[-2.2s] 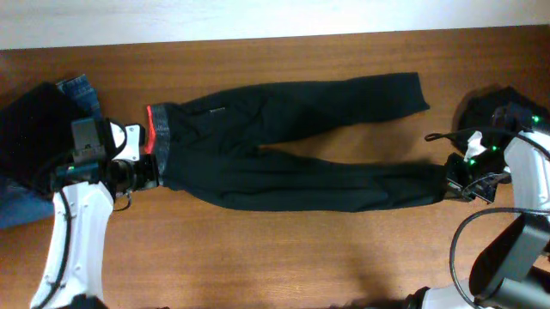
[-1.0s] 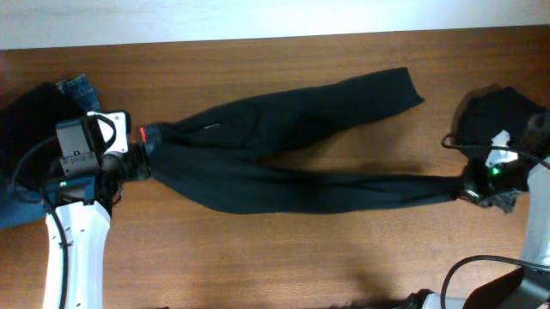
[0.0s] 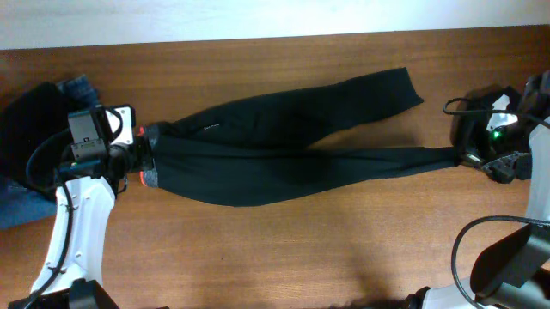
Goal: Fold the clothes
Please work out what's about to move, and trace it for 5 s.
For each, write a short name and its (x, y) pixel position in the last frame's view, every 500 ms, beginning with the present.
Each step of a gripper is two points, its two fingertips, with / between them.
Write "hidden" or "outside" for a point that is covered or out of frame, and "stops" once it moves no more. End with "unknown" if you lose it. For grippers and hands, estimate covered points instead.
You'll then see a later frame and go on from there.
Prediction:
black leggings with red waistband: (277, 142) (273, 150) (266, 155) (266, 155) (266, 155) (266, 156) (266, 158) (266, 161) (271, 152) (270, 145) (266, 140)
robot's left gripper: (139, 149)/(139, 149) (152, 200)/(156, 199) (137, 221)/(177, 205) (159, 242)/(188, 214) (167, 228)/(180, 214) (167, 239)/(184, 220) (175, 230)/(180, 224) (177, 236)/(177, 236) (148, 197)/(149, 197) (140, 161)/(140, 161) (140, 141)/(140, 140)
robot's right gripper: (457, 160)/(457, 160) (456, 162)/(457, 162) (457, 163)/(458, 163) (458, 164)/(458, 164) (458, 164)/(458, 164) (458, 164)/(458, 164) (457, 164)/(458, 164) (457, 166)/(457, 166) (449, 155)/(449, 156) (436, 143)/(436, 143) (414, 111)/(414, 111)

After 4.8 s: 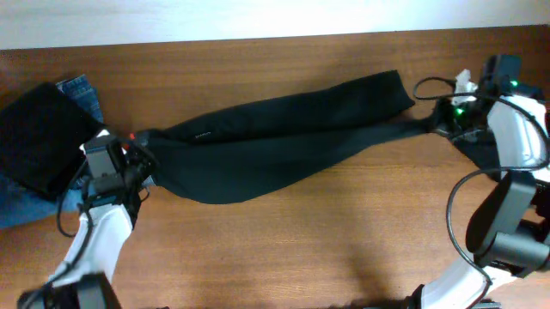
black leggings with red waistband: (268, 142) (263, 136) (260, 134) (260, 135) (260, 136) (262, 138) (272, 153) (279, 164) stops
robot's left gripper: (141, 150)/(141, 150) (136, 127)/(136, 127) (123, 133)/(146, 108) (132, 146)/(155, 121) (132, 150)/(158, 126) (132, 153)/(158, 129) (134, 166)/(162, 143) (100, 171)/(131, 145) (135, 185)/(167, 166) (163, 145)/(200, 150) (201, 136)/(232, 161)
robot's right gripper: (426, 124)/(426, 125) (402, 99)/(402, 99) (385, 96)/(413, 112) (385, 103)/(415, 117) (379, 101)/(403, 109) (394, 116)/(394, 116) (425, 165)/(425, 166) (430, 170)/(430, 170) stops

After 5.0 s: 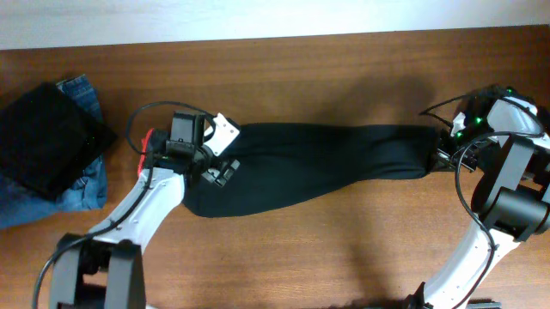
black leggings with red waistband: (280, 165) (280, 165) (280, 165) (280, 165) (280, 165) (280, 165) (280, 165) (280, 162) (279, 154) stops
robot's left gripper: (201, 136)/(232, 161) (211, 143)/(233, 164) (216, 139)/(235, 157) (225, 147)/(227, 149) (219, 132)/(231, 145) (223, 145)/(234, 161) (227, 151)/(232, 159) (229, 156)/(229, 156) (229, 106)/(229, 106) (227, 134)/(227, 134) (225, 135)/(225, 135)
robot's right gripper: (430, 169)/(430, 169) (430, 169)/(430, 169) (430, 169)/(430, 169) (430, 169)/(430, 169) (430, 169)/(430, 170) (430, 169)/(430, 170) (430, 169)/(430, 170) (430, 169)/(430, 170) (430, 169)/(430, 170) (430, 169)/(430, 169) (430, 147)/(430, 148)

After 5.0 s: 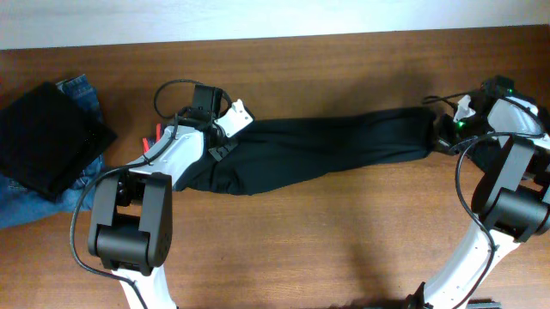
black leggings with red waistband: (280, 149) (280, 149) (280, 149) (280, 150) (277, 151) (275, 151) (267, 152) (253, 153) (246, 154) stops
robot's left gripper: (225, 135)/(225, 135) (194, 108)/(212, 123) (188, 125)/(205, 131) (191, 155)/(198, 156) (160, 154)/(166, 154) stops
robot's right gripper: (430, 147)/(430, 148) (429, 148)/(430, 148) (429, 149)/(430, 149) (428, 150)/(429, 151) (428, 151)/(429, 152) (428, 152)/(428, 152) (405, 142)/(405, 142) (335, 129)/(336, 129) (294, 151)/(294, 151) (293, 161)/(294, 161) (285, 167)/(300, 162)

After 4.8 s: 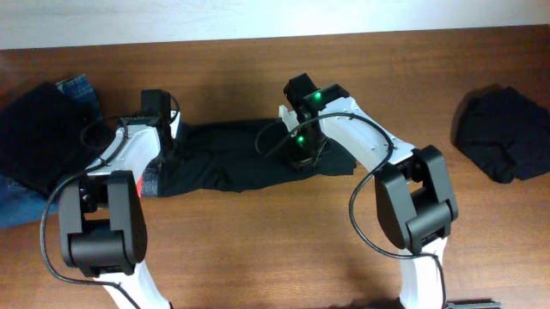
black leggings with red waistband: (246, 154) (246, 154) (246, 154) (245, 154) (244, 154) (243, 154) (234, 152) (218, 148) (220, 146) (236, 144) (261, 143)
robot's left gripper: (163, 153)/(170, 153) (163, 153)/(170, 153) (163, 152)/(172, 153) (160, 152)/(178, 153) (112, 144)/(154, 139) (125, 166)/(161, 156) (149, 165)/(154, 163) (138, 146)/(140, 145) (118, 132)/(120, 132) (193, 118)/(195, 118) (259, 116)/(261, 117)
robot's right gripper: (290, 166)/(297, 163) (280, 153)/(298, 145) (281, 146)/(300, 139) (277, 159)/(295, 152) (280, 133)/(300, 126) (281, 134)/(301, 127) (283, 133)/(301, 127) (338, 109)/(360, 108) (389, 110)/(412, 115) (390, 116)/(413, 119) (389, 120)/(414, 124)

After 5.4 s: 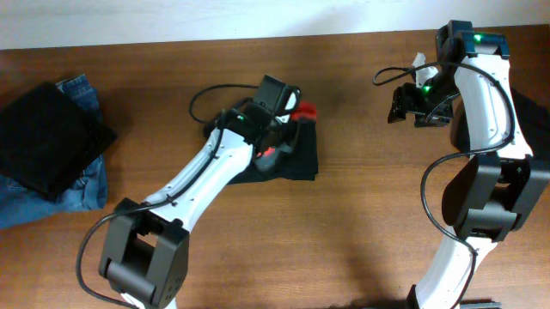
black leggings with red waistband: (265, 146) (266, 149) (266, 149) (266, 149) (266, 149) (276, 149) stops
robot's left gripper: (277, 127)/(291, 131) (258, 108)/(287, 115) (203, 119)/(226, 118) (209, 129)/(229, 127) (213, 138)/(233, 137) (209, 176)/(228, 174) (206, 173)/(227, 172) (204, 139)/(228, 138) stops
robot's right gripper: (389, 121)/(414, 125) (386, 121)/(413, 125) (315, 125)/(336, 119) (263, 144)/(275, 135) (266, 149)/(278, 142) (308, 131)/(323, 127) (312, 134)/(328, 130) (309, 134)/(328, 129) (298, 140)/(316, 136) (298, 146)/(304, 144) (316, 137)/(316, 137)

